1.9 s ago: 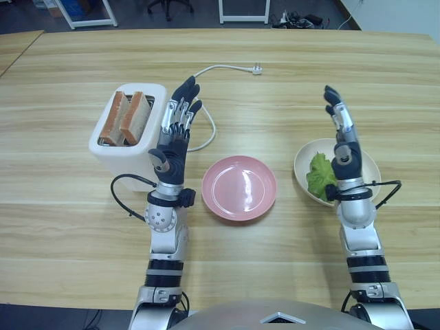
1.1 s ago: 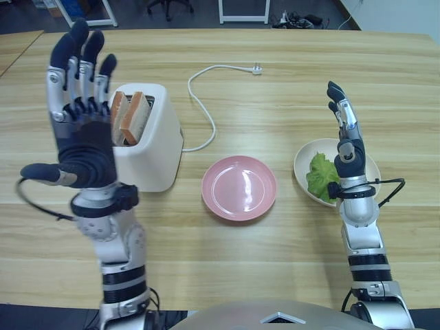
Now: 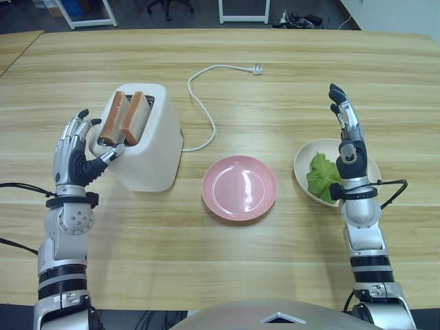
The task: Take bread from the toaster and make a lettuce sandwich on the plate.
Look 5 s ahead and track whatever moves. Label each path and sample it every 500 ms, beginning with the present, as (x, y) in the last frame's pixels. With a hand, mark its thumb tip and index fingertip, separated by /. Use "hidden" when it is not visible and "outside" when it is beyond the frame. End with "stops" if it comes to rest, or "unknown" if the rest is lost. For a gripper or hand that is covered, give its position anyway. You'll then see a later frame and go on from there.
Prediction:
slice of bread: (118, 122) (119, 120) (118, 119) (86, 115) (53, 112) (132, 137) (224, 165) (241, 182) (242, 191) stops
green lettuce leaf: (327, 179) (327, 179) (327, 179) (327, 179) (327, 179) (327, 179) (327, 179) (327, 179) (328, 177) (331, 172) (309, 171)
left robot hand: (123, 146)/(100, 121) (116, 138)/(107, 124) (111, 135)/(104, 124) outside outside outside (234, 145)/(226, 131) (264, 167)/(260, 153) (263, 178)/(263, 161) (263, 183)/(269, 157) (235, 166)/(235, 122)
right robot hand: (347, 149)/(332, 85) (347, 149)/(332, 85) (346, 150)/(331, 86) (346, 150)/(331, 87) (345, 150)/(330, 88) (363, 143)/(357, 86) (371, 142)/(379, 96) (333, 176)/(340, 143) (323, 190)/(332, 166) (329, 183)/(332, 166) (311, 179)/(310, 164)

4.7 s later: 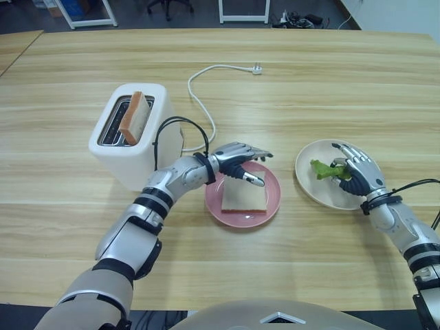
slice of bread: (137, 120) (137, 120) (137, 120) (138, 120) (138, 120) (141, 120) (140, 119) (130, 112) (121, 91) (162, 101) (222, 157)
green lettuce leaf: (333, 171) (294, 171) (261, 173) (253, 183) (245, 192) (243, 192) (240, 187) stops
left robot hand: (264, 184)/(272, 155) (216, 154)/(211, 99) (174, 133)/(160, 61) (161, 147)/(143, 93) (148, 162)/(126, 125) (153, 156)/(130, 122) (149, 145)/(129, 117) (126, 123)/(114, 106) (107, 84)/(92, 68) (149, 78)/(135, 59) (230, 137)/(226, 121)
right robot hand: (333, 178)/(332, 164) (296, 180)/(295, 164) (265, 184)/(263, 164) (255, 200)/(249, 170) (245, 214)/(235, 177) (253, 200)/(244, 179) (239, 204)/(235, 167) (246, 202)/(239, 159) (254, 194)/(248, 149) (282, 176)/(280, 127) (331, 232)/(270, 179)

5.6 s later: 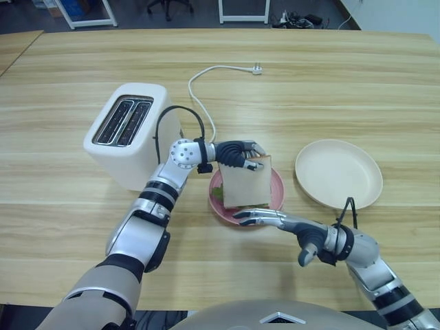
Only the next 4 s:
slice of bread: (247, 191) (247, 191) (243, 185) (240, 179) (241, 179) (244, 179) (245, 173) (246, 155) (247, 138)
slice of bread: (245, 181) (246, 192) (243, 185) (239, 178) (241, 177) (245, 177) (246, 170) (246, 153) (247, 137)
green lettuce leaf: (243, 188) (241, 189) (238, 183) (235, 178) (236, 177) (239, 178) (240, 171) (241, 154) (243, 138)
pink plate: (247, 192) (247, 192) (243, 186) (240, 180) (241, 179) (244, 179) (245, 172) (246, 155) (247, 139)
left robot hand: (263, 166)/(264, 153) (261, 177)/(263, 166) (262, 163)/(262, 155) (262, 134)/(260, 120) (242, 112)/(240, 85) (224, 196)/(229, 185) (239, 232)/(244, 224) (234, 192)/(235, 186) (228, 153)/(227, 147)
right robot hand: (302, 264)/(234, 216) (247, 225)/(225, 188) (243, 222)/(222, 188) (239, 219)/(219, 188) (248, 209)/(234, 187) (263, 220)/(257, 211) (261, 239)/(256, 231) (260, 206)/(255, 197) (258, 173)/(255, 164)

